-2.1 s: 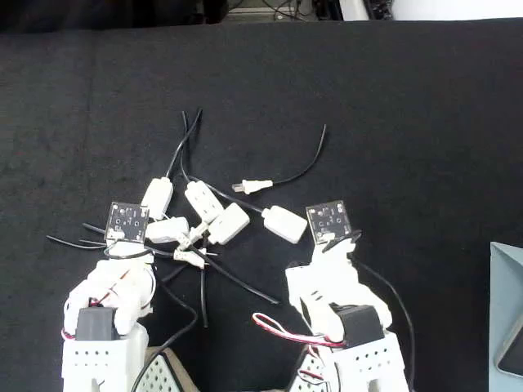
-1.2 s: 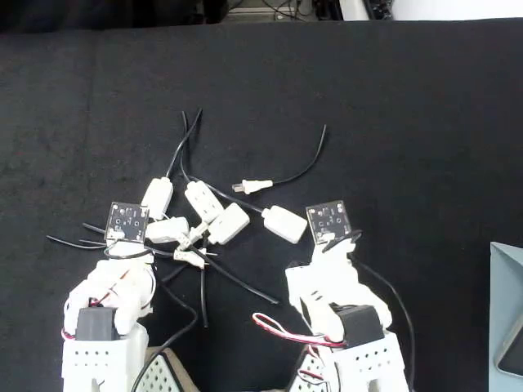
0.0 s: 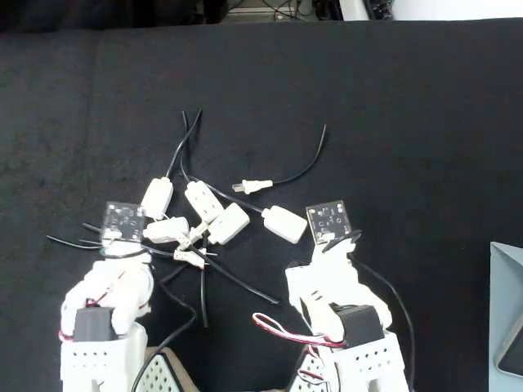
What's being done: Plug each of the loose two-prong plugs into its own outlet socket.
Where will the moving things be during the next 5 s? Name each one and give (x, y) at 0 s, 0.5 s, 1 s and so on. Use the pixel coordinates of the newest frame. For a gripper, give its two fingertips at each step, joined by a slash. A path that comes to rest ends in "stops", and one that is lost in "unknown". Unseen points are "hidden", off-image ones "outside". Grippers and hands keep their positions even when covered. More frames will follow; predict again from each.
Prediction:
white two-prong plug with black cord: (177, 234) (177, 234) (177, 234) (177, 234) (177, 234) hidden hidden (295, 167) hidden (312, 215) (312, 215)
white two-prong plug with black cord: (195, 234) (195, 234) (195, 234) (195, 234) hidden hidden (180, 247) stops
left gripper: (127, 250)/(134, 251) (97, 242)/(105, 240) (69, 250)/(75, 248) (63, 252)/(69, 249) stops
right gripper: (311, 252)/(319, 251) (303, 249)/(311, 247) (278, 214)/(289, 208) (209, 210)/(224, 197) (174, 230)/(190, 216) (179, 232)/(191, 223) (220, 194)/(233, 188) (294, 173)/(310, 177) (315, 203)/(331, 204) (315, 223)/(330, 208) (314, 229)/(321, 206)

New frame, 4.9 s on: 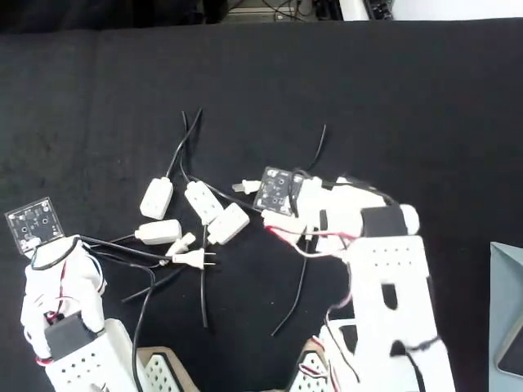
right gripper: (315, 228)/(321, 205) (311, 232)/(319, 209) (308, 236)/(315, 221) (313, 248)/(318, 233) (317, 260)/(321, 245) (322, 272)/(324, 257) (320, 278)/(321, 263) (318, 283)/(319, 268) (318, 285)/(319, 270) (320, 275)/(322, 261) (317, 248)/(323, 235)

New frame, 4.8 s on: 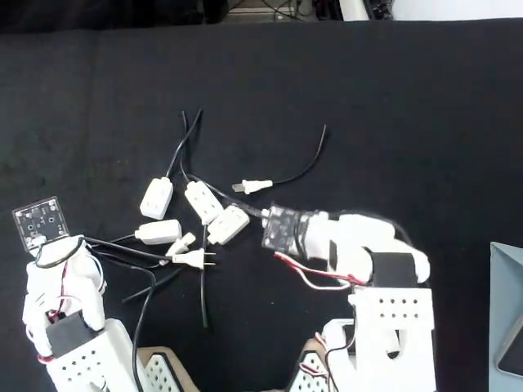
white two-prong plug with black cord: hidden hidden hidden (315, 252) (316, 252) (318, 251) (320, 250) (320, 250) (324, 250) (328, 251) (329, 251)
right gripper: (321, 257)/(325, 243) (310, 234)/(320, 223) (308, 242)/(320, 232) (306, 249)/(319, 241) (307, 252)/(320, 244) (309, 251)/(322, 243) (311, 250)/(324, 242) (312, 250)/(330, 240) (316, 250)/(333, 240) (319, 249)/(335, 240) (320, 249)/(336, 241)

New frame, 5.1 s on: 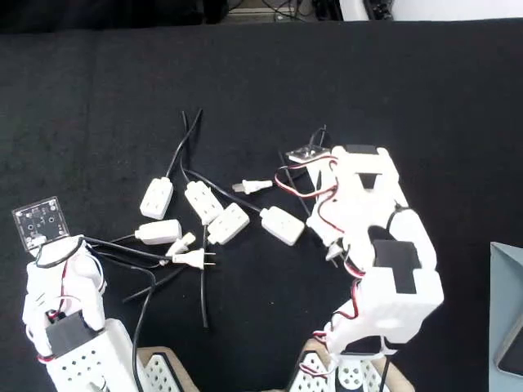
white two-prong plug with black cord: (329, 251) (326, 250) (318, 241) (324, 242) (331, 238) (332, 237) (333, 237) (334, 237) (334, 237) (336, 237) (333, 227)
right gripper: (320, 249)/(336, 241) (317, 247)/(332, 240) (310, 239)/(324, 232) (315, 241)/(330, 233) (324, 240)/(340, 230) (328, 242)/(344, 231) (331, 244)/(346, 232) (334, 245)/(348, 233) (334, 247)/(348, 235) (333, 246)/(346, 234) (328, 231)/(341, 224)

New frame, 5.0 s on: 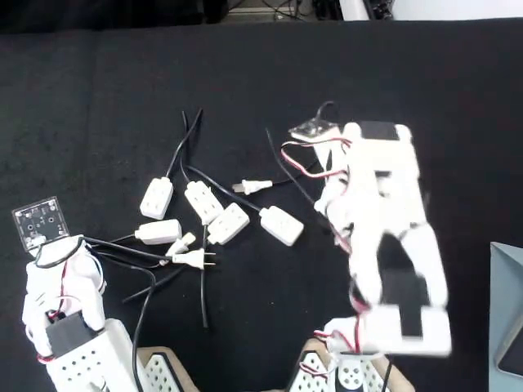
white two-prong plug with black cord: (333, 227) hidden (284, 198) (241, 225) (233, 231) (225, 238) (225, 239) (232, 236) (247, 229) (263, 222) (270, 218)
left gripper: (67, 249)/(74, 247) (56, 200)/(62, 198) (111, 165)/(117, 164) (145, 157)/(150, 157) (177, 172)/(182, 173) (209, 186)/(214, 189) (211, 188)/(217, 190) (195, 188)/(202, 191) (163, 194)/(172, 196) (130, 200)/(141, 201) (130, 199)/(149, 203)
right gripper: (328, 231)/(341, 224) (323, 212)/(336, 203) (279, 200)/(292, 194) (235, 226)/(248, 217) (227, 234)/(240, 224) (220, 242)/(232, 231) (219, 242)/(231, 231) (226, 239)/(239, 229) (241, 232)/(255, 223) (256, 226)/(271, 218) (264, 223)/(279, 216)

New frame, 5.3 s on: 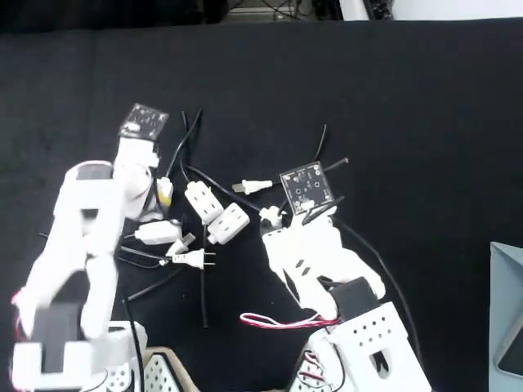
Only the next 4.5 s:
white two-prong plug with black cord: (272, 218) (272, 218) (279, 217) (316, 210) (364, 206) (373, 206) (373, 206) (364, 209) (358, 209) (335, 208)
white outlet socket with black cord: (157, 198) (159, 196) (171, 196) hidden (229, 241) (213, 237) (194, 233) (197, 236) (203, 245) (203, 245)
white outlet socket with black cord: (159, 232) (159, 232) (159, 232) (159, 232) hidden hidden hidden hidden (125, 214) hidden
white outlet socket with black cord: (203, 202) (203, 202) (203, 204) (203, 204) hidden hidden hidden hidden (156, 185) (156, 185)
white outlet socket with black cord: (228, 224) (228, 224) (230, 225) (230, 225) hidden hidden hidden hidden (190, 193) (190, 193)
white two-prong plug with black cord: (180, 247) (180, 247) (180, 247) (180, 247) hidden hidden hidden hidden (174, 187) (174, 187)
left gripper: (144, 196)/(168, 203) (149, 192)/(175, 198) (160, 191)/(184, 201) (172, 189)/(194, 201) (216, 221)/(237, 234) (210, 225)/(230, 239) (190, 220)/(209, 235) (196, 221)/(216, 237) (199, 229)/(225, 249) (162, 218)/(190, 231)
right gripper: (265, 222)/(281, 216) (265, 222)/(281, 216) (272, 220)/(288, 214) (308, 211)/(325, 207) (354, 204)/(373, 205) (364, 203)/(382, 205) (364, 203)/(382, 205) (354, 208)/(373, 209) (348, 208)/(367, 208) (326, 208)/(344, 205)

